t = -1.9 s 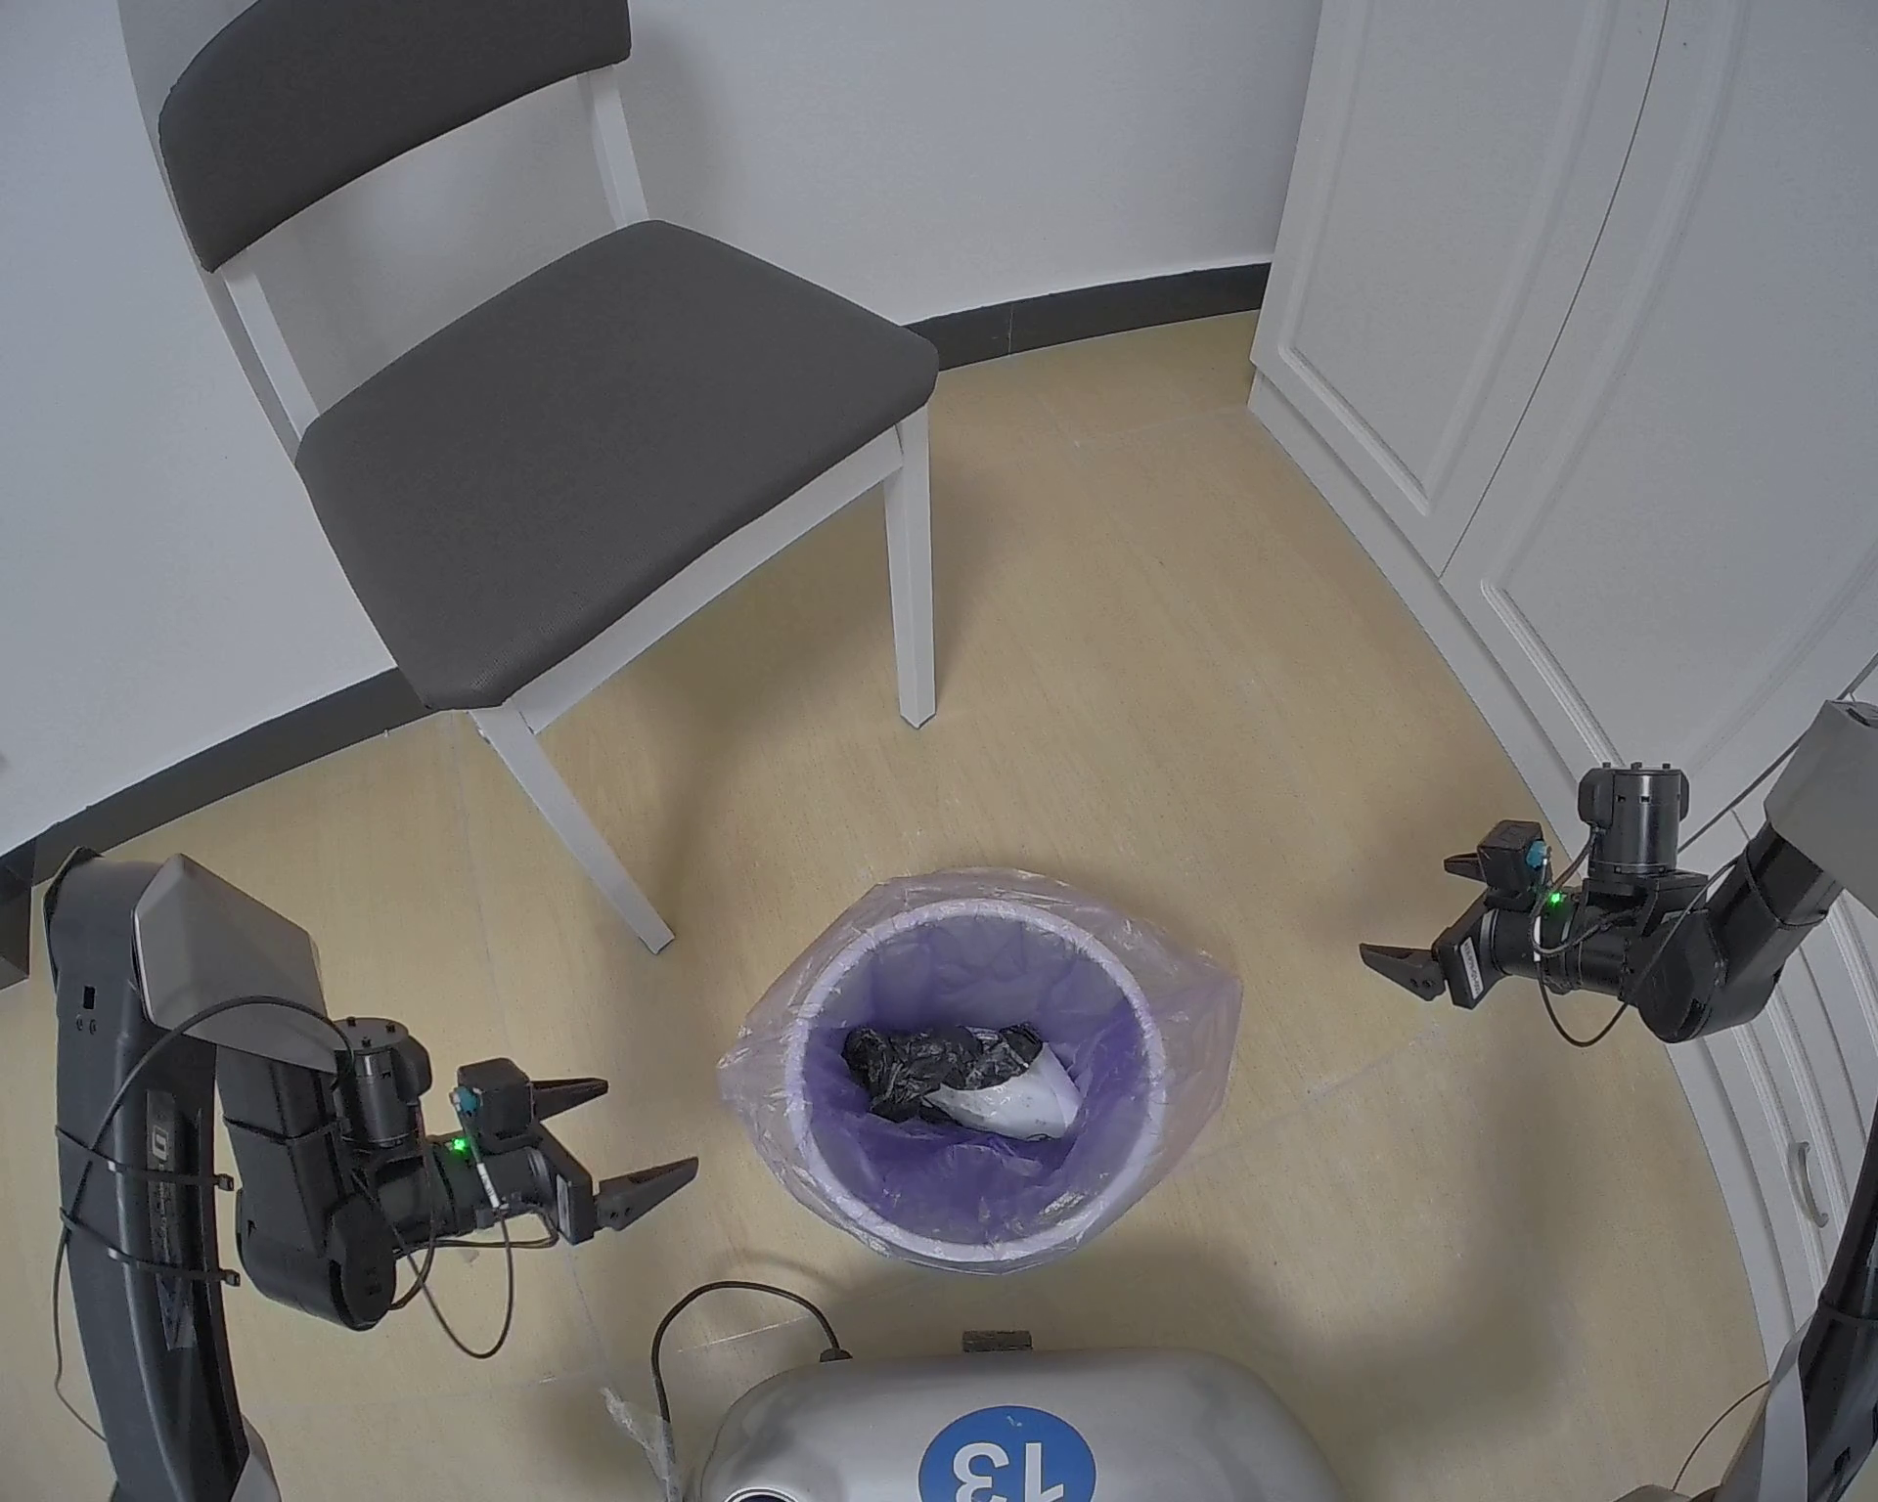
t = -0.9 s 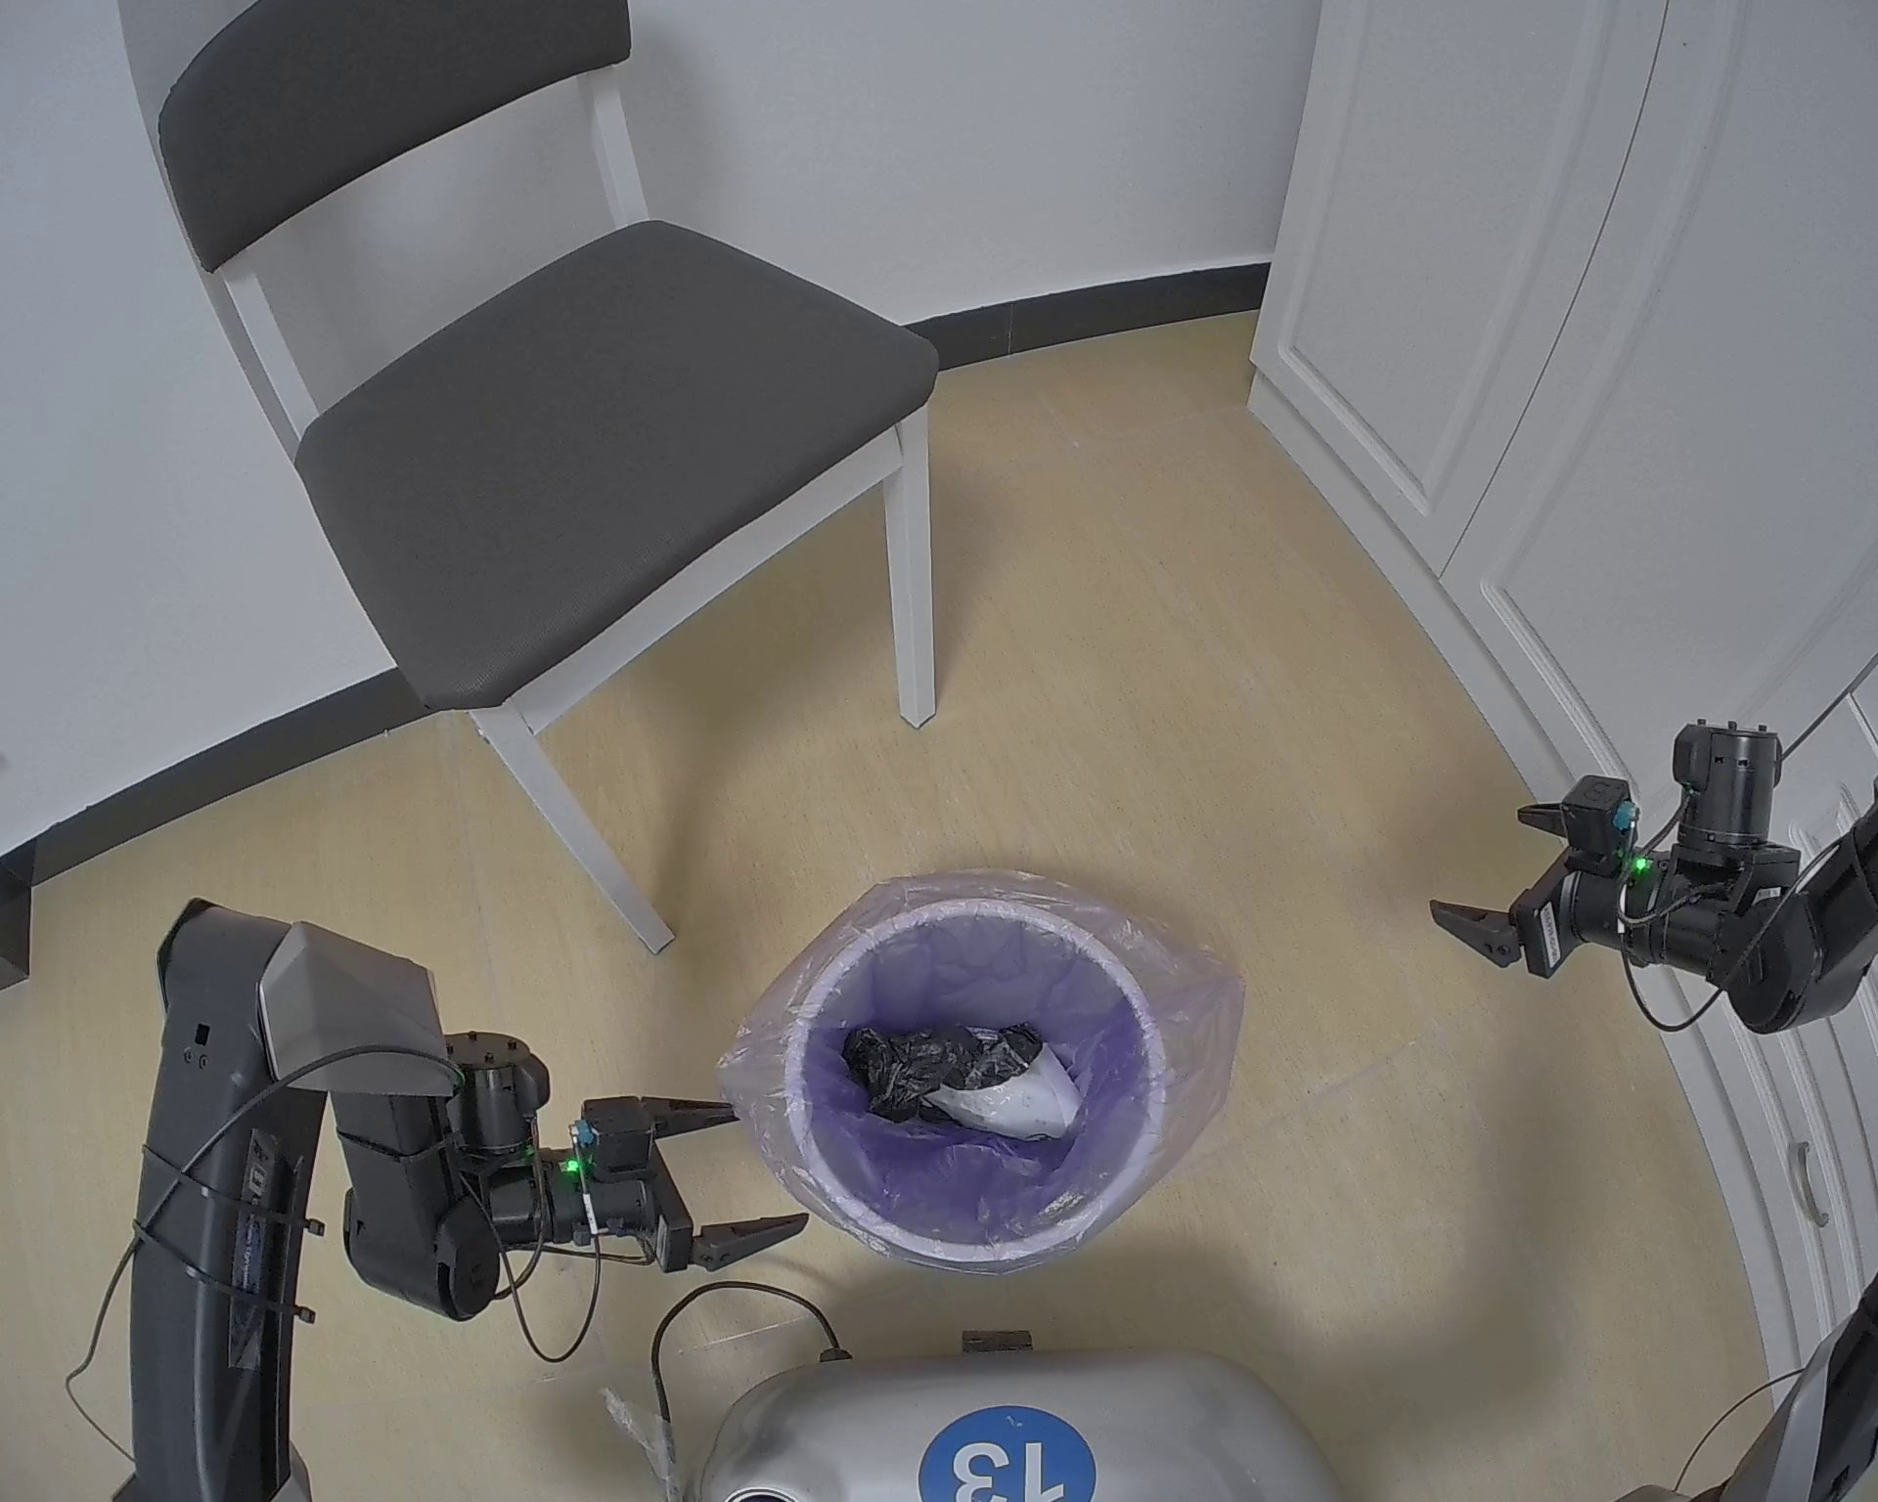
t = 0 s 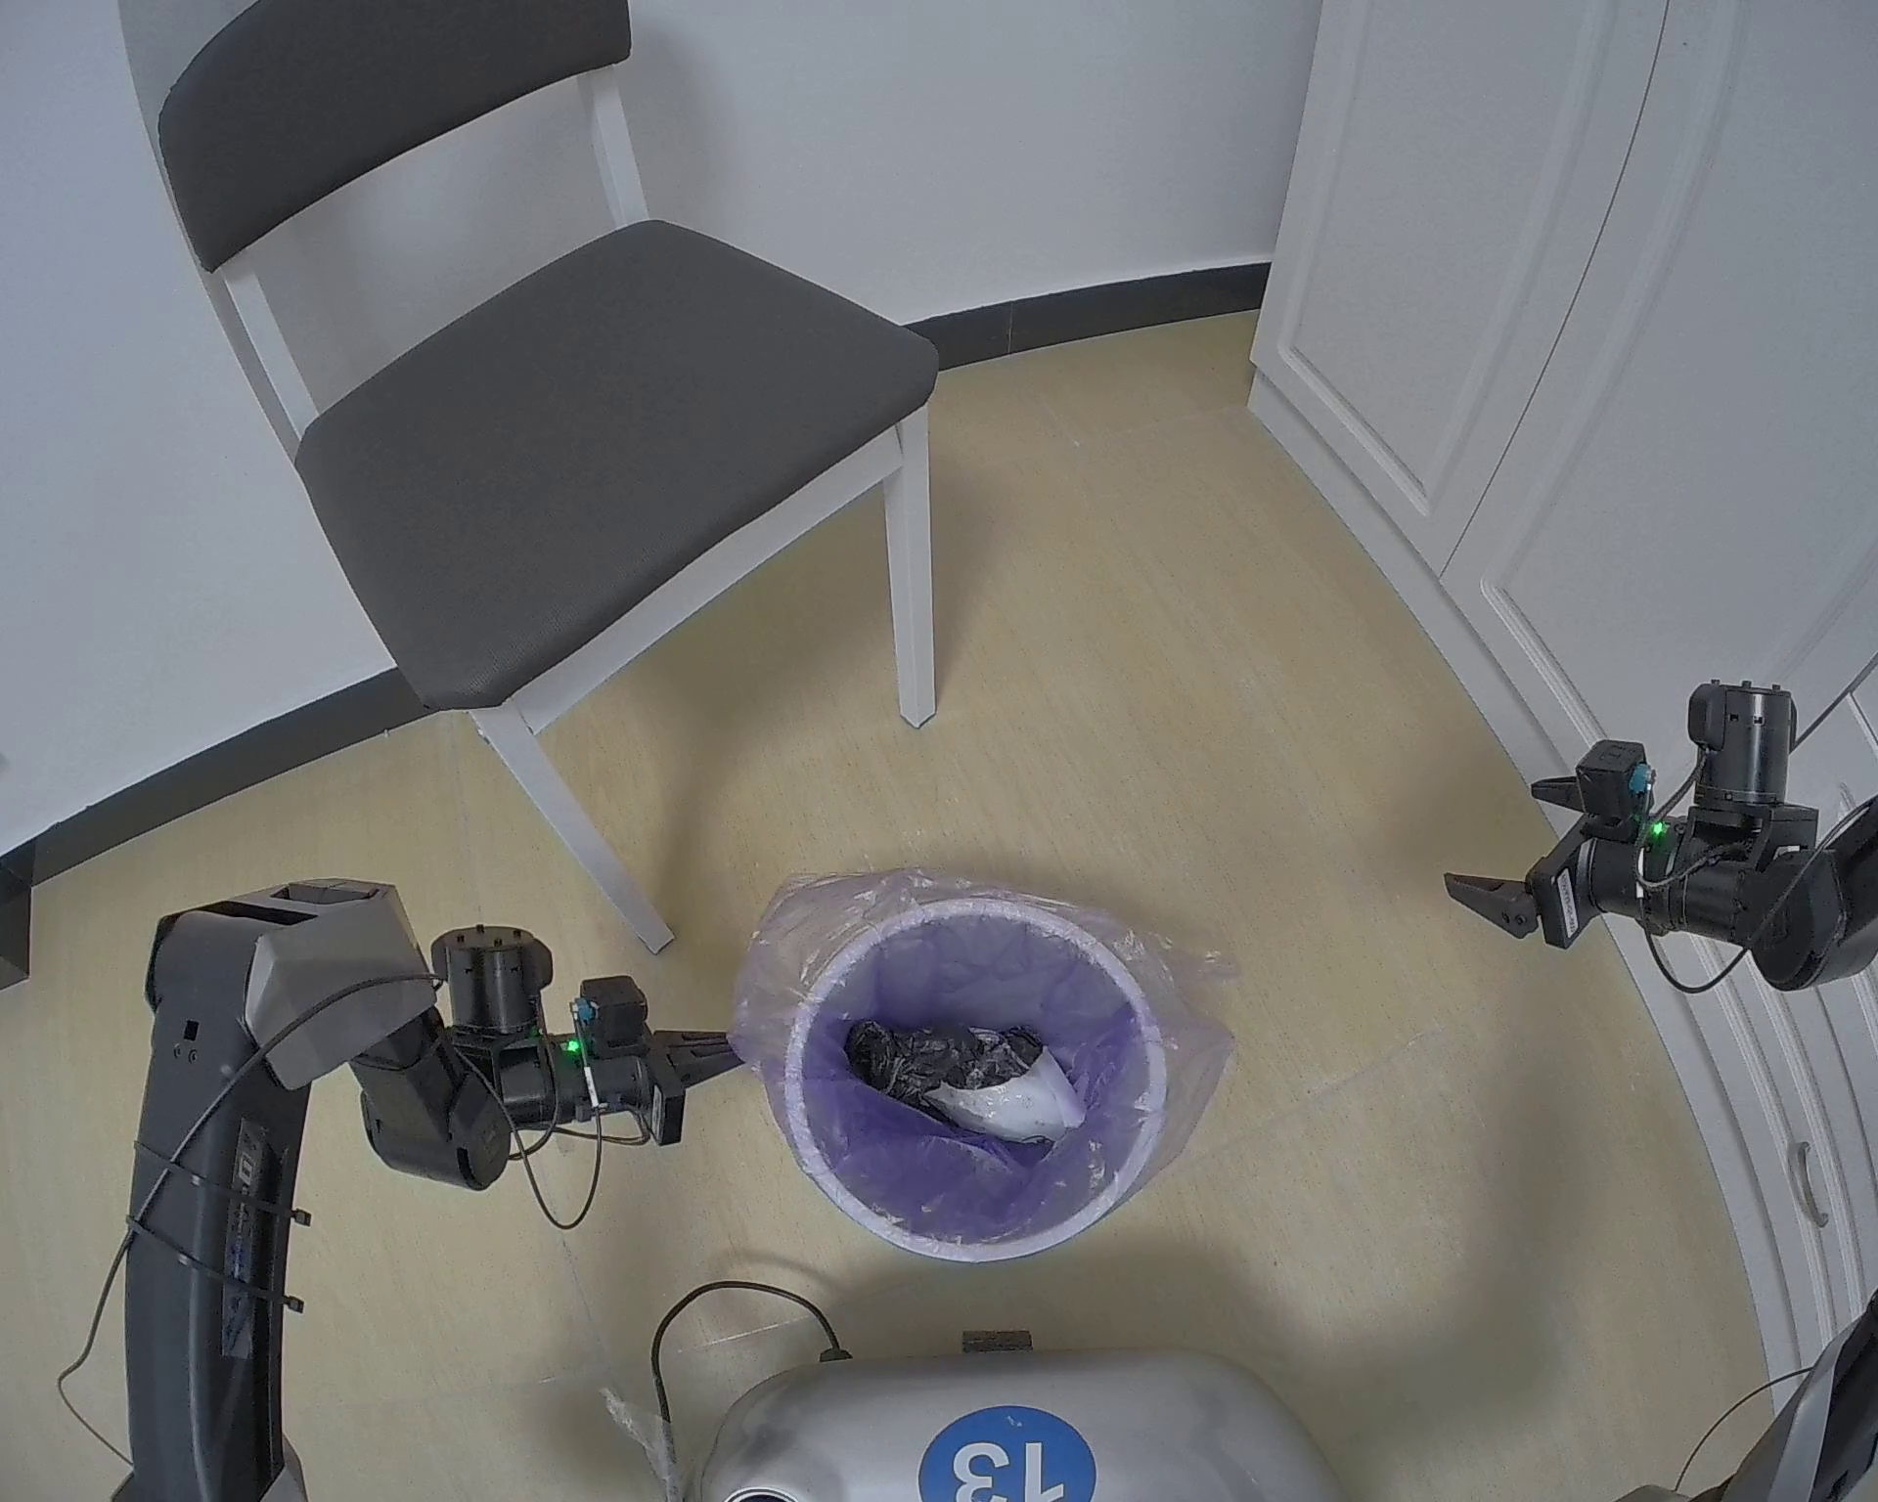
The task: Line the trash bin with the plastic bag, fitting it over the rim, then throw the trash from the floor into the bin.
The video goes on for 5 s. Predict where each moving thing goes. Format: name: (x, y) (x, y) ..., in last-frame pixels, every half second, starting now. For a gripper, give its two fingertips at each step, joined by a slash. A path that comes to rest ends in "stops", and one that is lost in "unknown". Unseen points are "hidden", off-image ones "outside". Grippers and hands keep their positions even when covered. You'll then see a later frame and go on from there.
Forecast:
crumpled white trash: (1009, 1100) (986, 1123) (976, 1123) stops
robot's left gripper: (755, 1038)/(757, 1042) (760, 1011)/(763, 1015) (785, 1002)/(788, 1006) (822, 1000)/(824, 1003) (770, 982)/(817, 1050) (716, 951)/(771, 1024) (651, 924)/(713, 1001) (616, 918)/(682, 1001) (583, 930)/(653, 1016) (576, 938)/(646, 1024) (564, 939)/(638, 1025)
robot's right gripper: (1452, 877)/(1535, 794) (1419, 861)/(1501, 776) (1372, 879)/(1452, 793) (1330, 903)/(1409, 815) (1281, 1019)/(1349, 914) (1242, 1125)/(1298, 1006) (1187, 1140)/(1236, 1031) (1196, 1071)/(1198, 1066) (1202, 1151)/(1247, 1039) (1224, 1151)/(1270, 1031) (1203, 1197)/(1242, 1067)

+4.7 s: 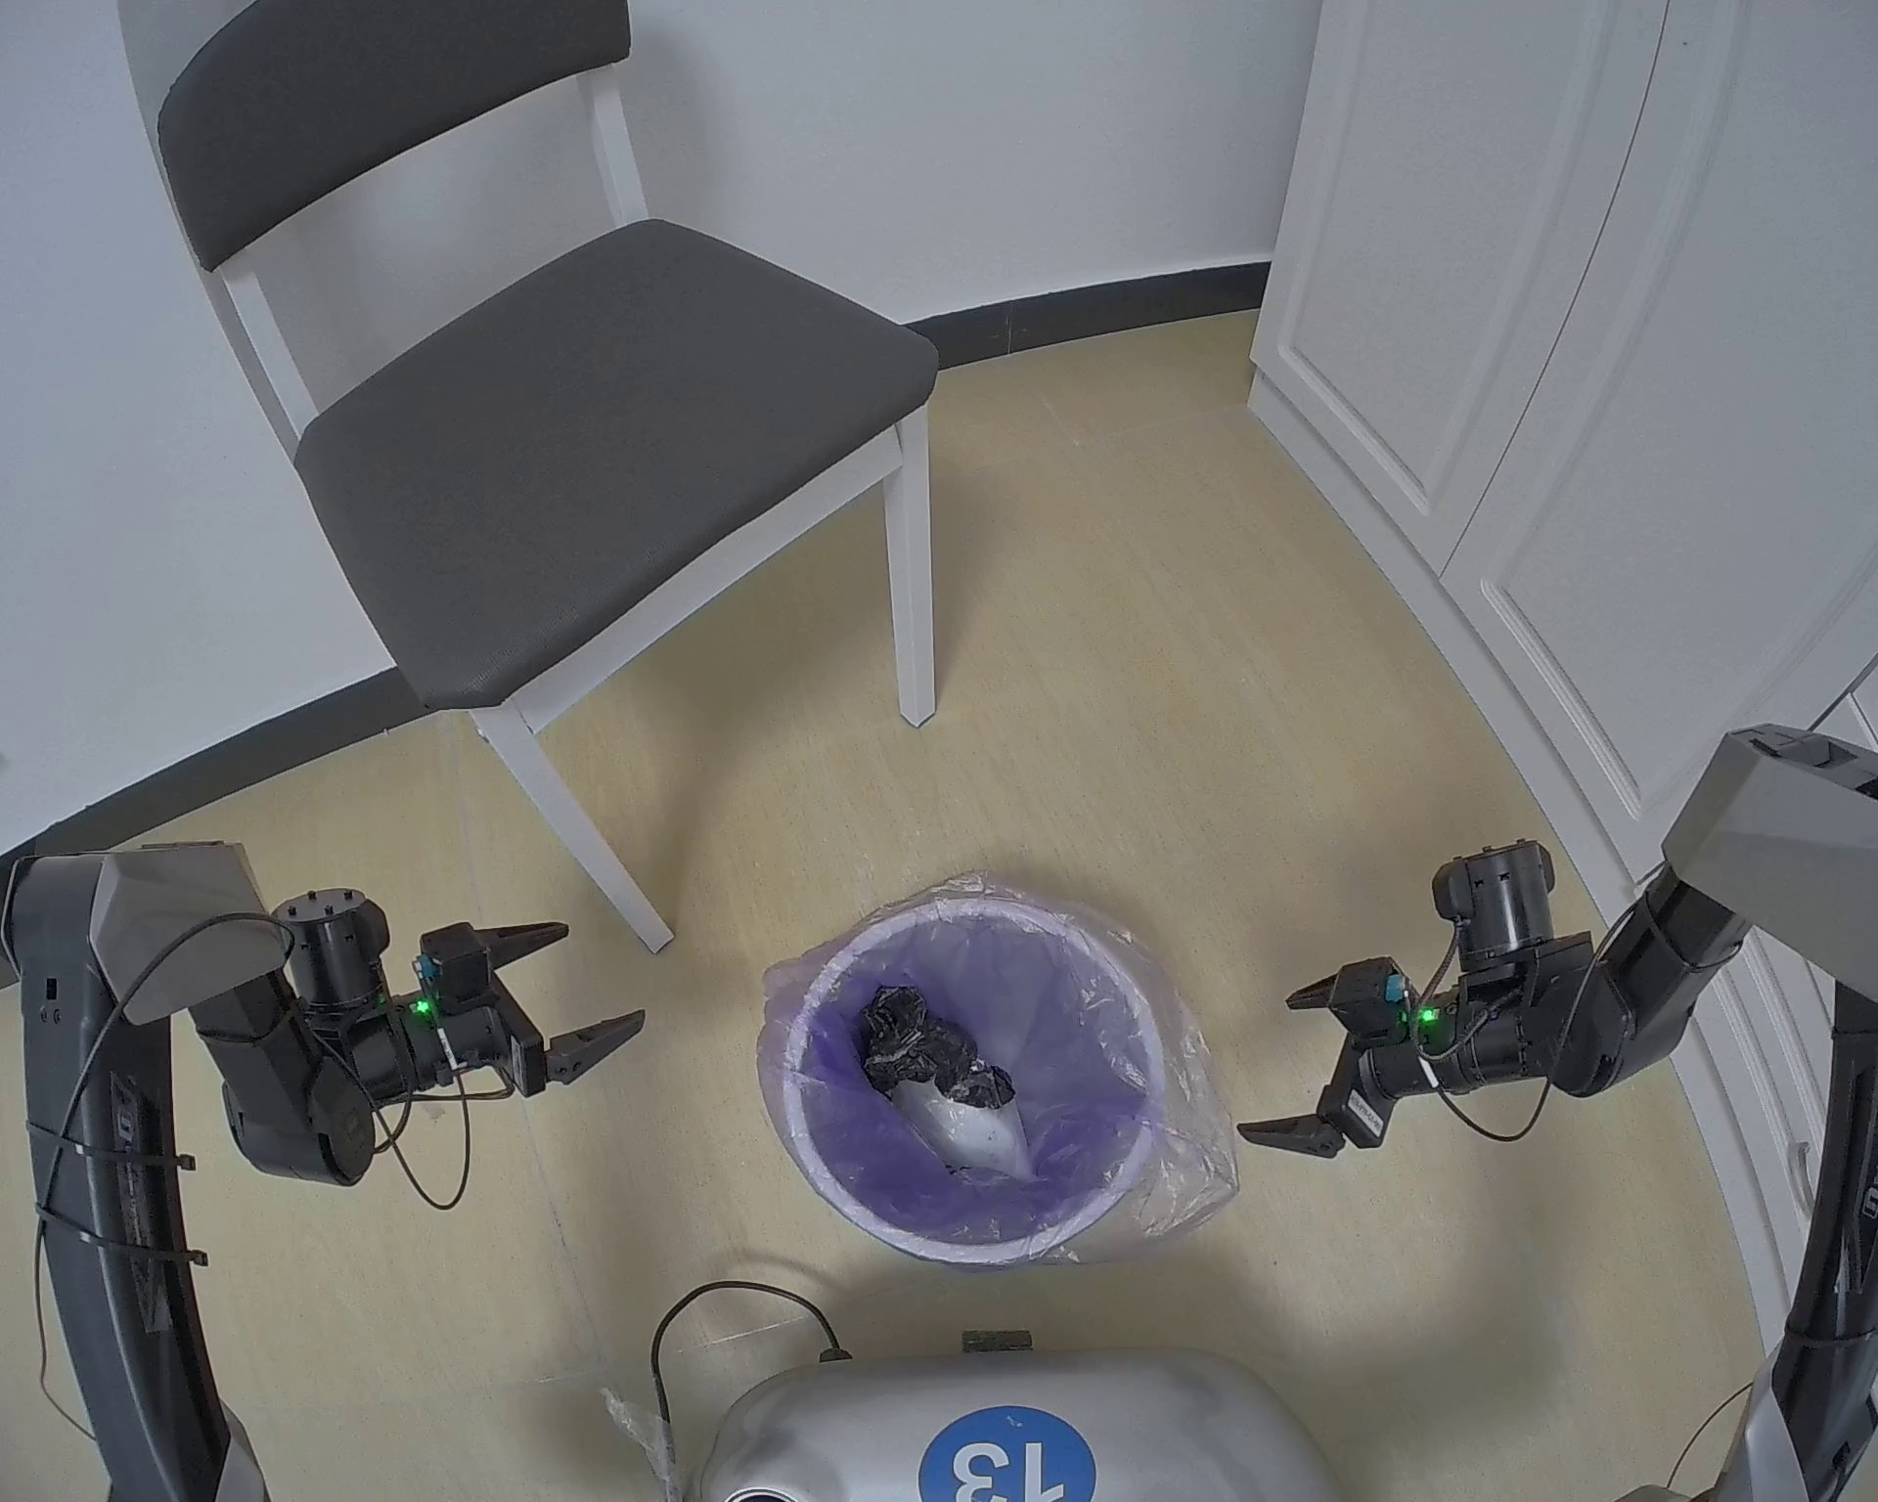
crumpled black plastic trash: (927, 1047) (927, 1047) (929, 1054) (944, 1060) (954, 1065) (953, 1069) (949, 1072) (944, 1078) stops
crumpled white trash: (968, 1123) (968, 1123) (979, 1126) (1008, 1118) (1028, 1108) stops
robot's left gripper: (568, 938)/(640, 1024) (566, 940)/(640, 1025) (571, 923)/(647, 1007) (583, 952)/(658, 1031) (582, 971)/(657, 1050) (579, 989)/(653, 1066) (558, 976)/(637, 1053) (536, 947)/(619, 1028) (521, 932)/(607, 1019) (530, 958)/(617, 1049) (517, 959)/(605, 1051)
robot's right gripper: (1243, 1132)/(1290, 1011) (1184, 1218)/(1221, 1090) (1179, 1107)/(1181, 1102) (1178, 1054)/(1180, 1050) (1128, 1016)/(1130, 1012) (1123, 1072)/(1162, 980) (1234, 1036)/(1281, 946) (1309, 876)/(1381, 785) (1351, 791)/(1457, 748) (1242, 934)/(1348, 873) (1155, 919)/(1248, 859)

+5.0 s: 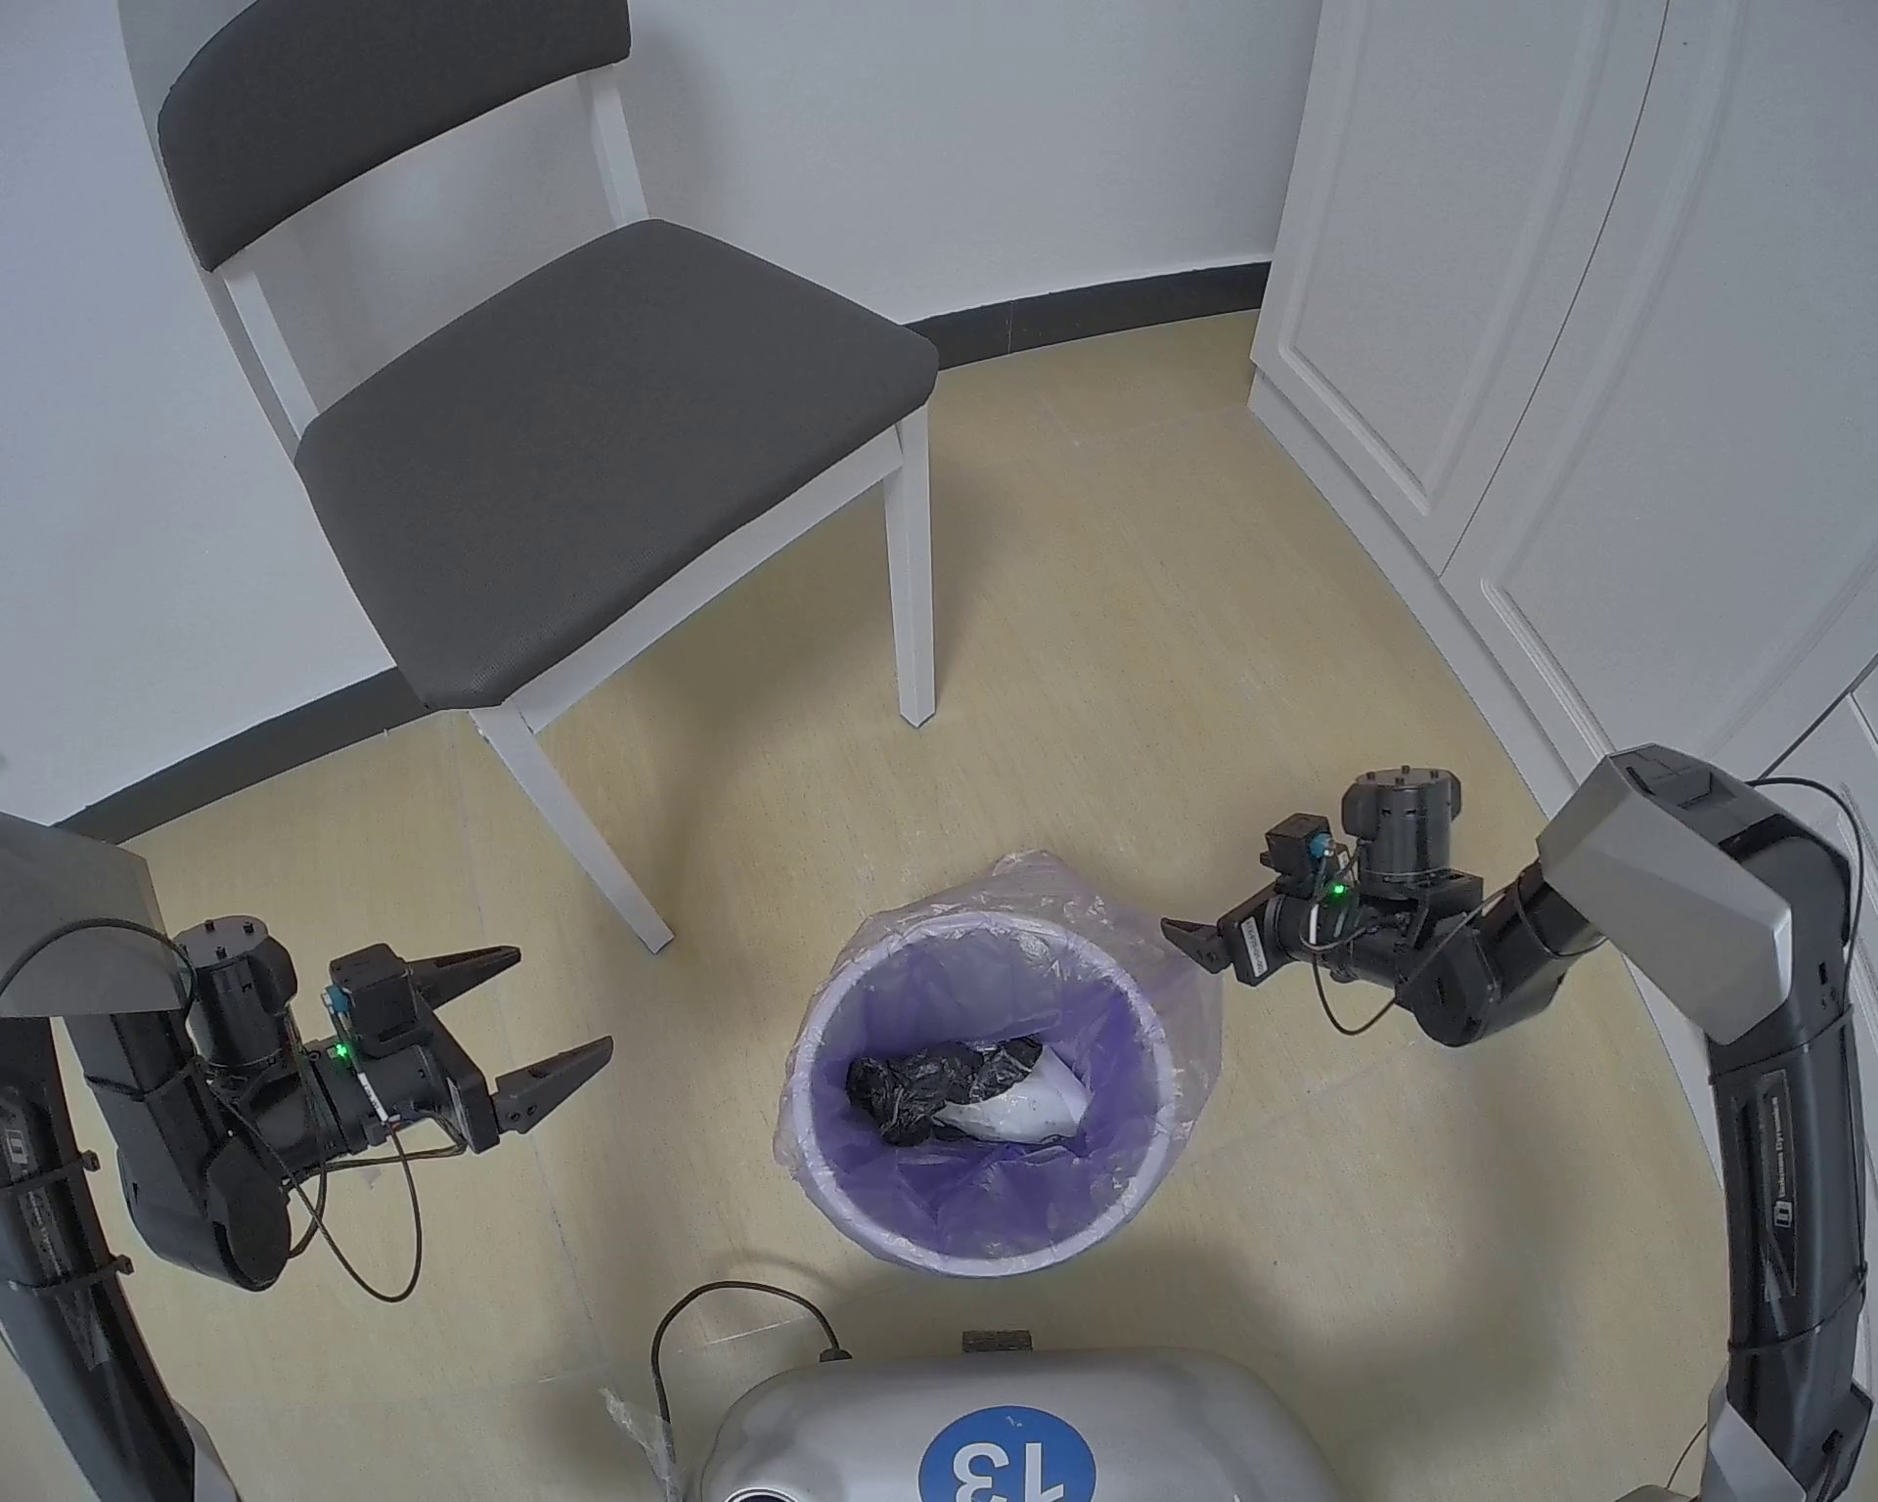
robot's left gripper: (517, 959)/(605, 1051) (515, 953)/(603, 1046) (523, 965)/(610, 1058) (521, 978)/(608, 1073) (512, 1011)/(601, 1107) (512, 1020)/(600, 1118) (511, 1027)/(599, 1124) (509, 1030)/(597, 1127) (519, 1029)/(607, 1128) (542, 1030)/(629, 1132) (548, 1036)/(635, 1137)
robot's right gripper: (1155, 919)/(1248, 859) (1057, 978)/(1137, 905) (1128, 905)/(1213, 844) (1211, 935)/(1294, 869) (1266, 901)/(1349, 822) (1240, 1058)/(1286, 943) (1181, 1119)/(1216, 1003) (1179, 1056)/(1181, 1050) (1160, 1011)/(1161, 1006) (1089, 1001)/(1091, 997) (1080, 1036)/(1081, 1032)

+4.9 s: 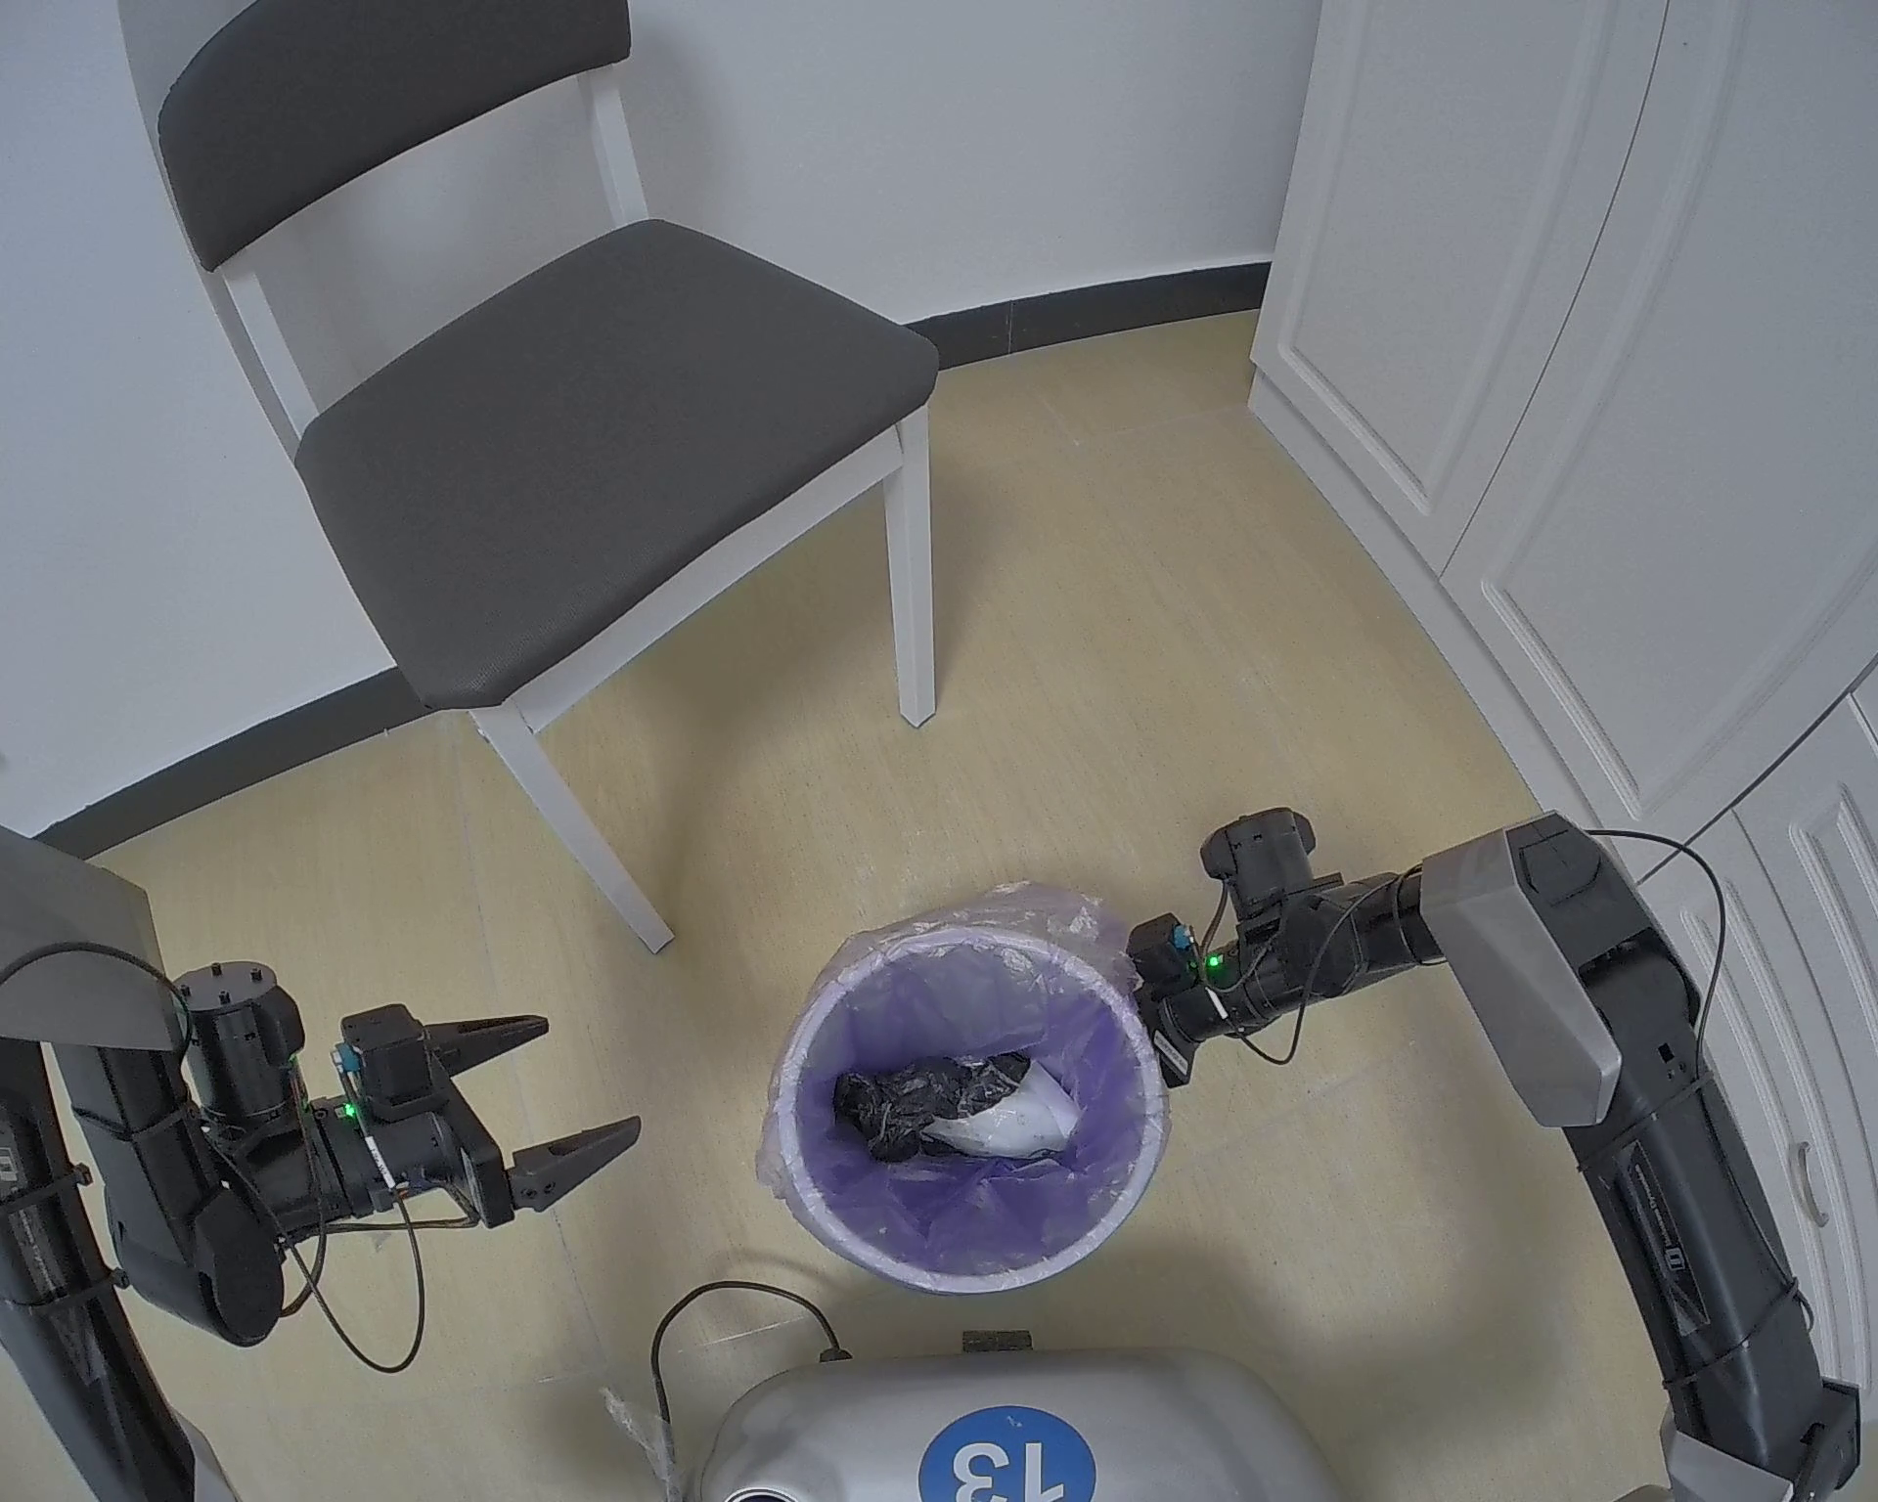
robot's left gripper: (549, 1036)/(636, 1137) (542, 1042)/(629, 1142) (540, 1039)/(628, 1141) (537, 1037)/(624, 1139) (523, 1024)/(613, 1131) (420, 864)/(531, 945) (215, 641)/(338, 639) (98, 585)/(208, 553) outside outside outside
robot's right gripper: (1078, 1037)/(1079, 1033) (1110, 996)/(1111, 992) (1210, 981)/(1211, 977) (1227, 1011)/(1253, 931) (1348, 934)/(1381, 840) (1504, 710)/(1579, 661) (1610, 507)/(1734, 527) (1800, 388)/outside outside outside outside

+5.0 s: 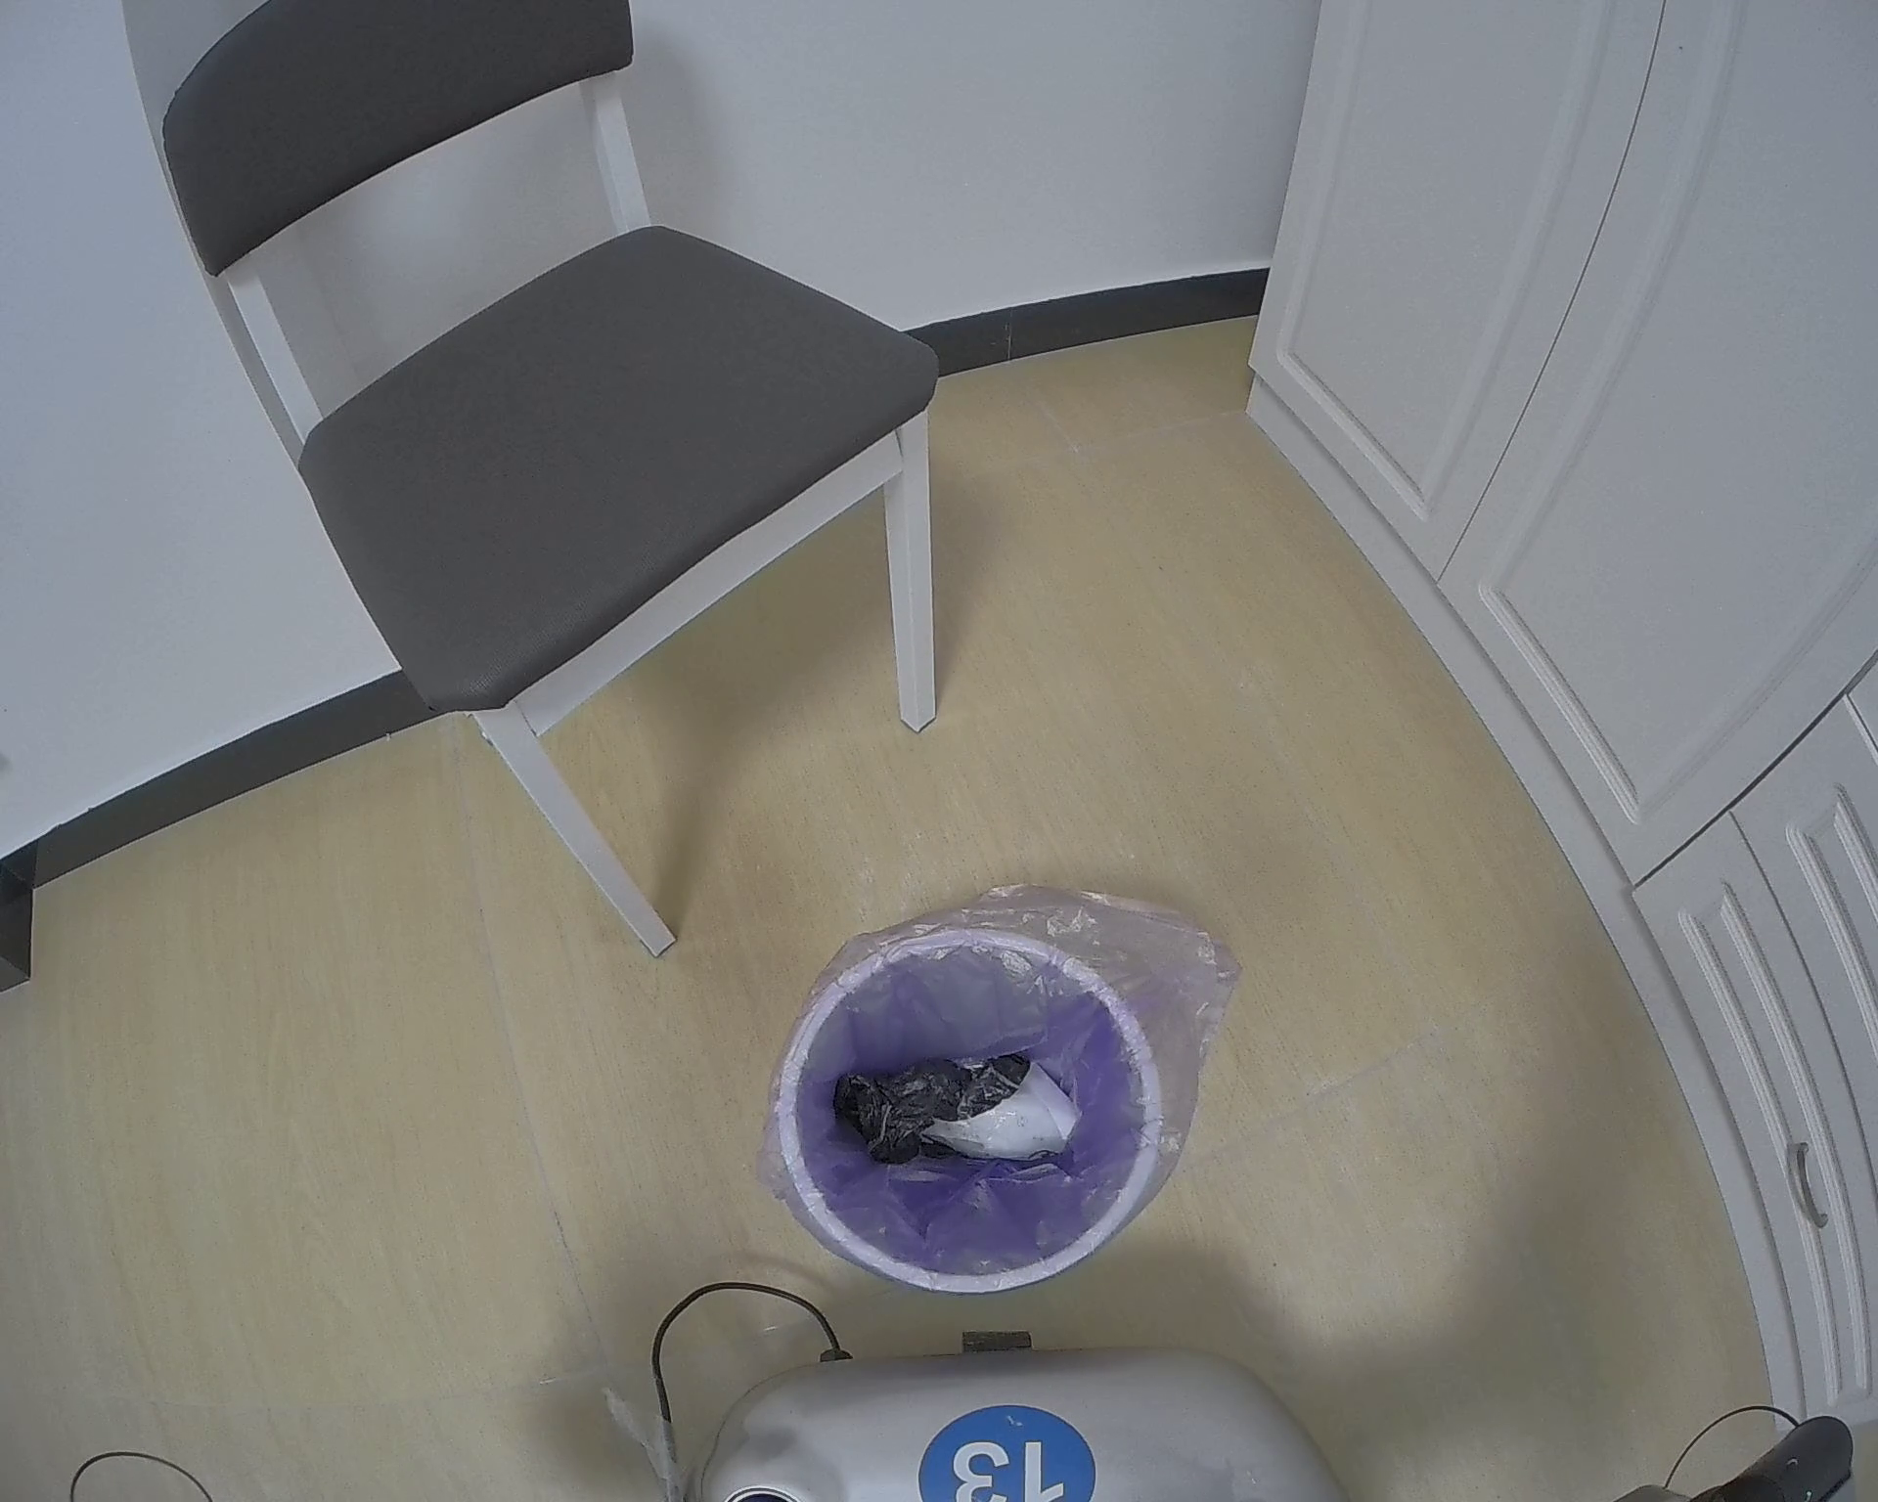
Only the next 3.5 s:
robot's left gripper: outside outside outside (96, 1258)/(229, 1328) stops
robot's right gripper: outside outside outside outside (1810, 1219)/outside (1771, 1258)/(1870, 1192) stops

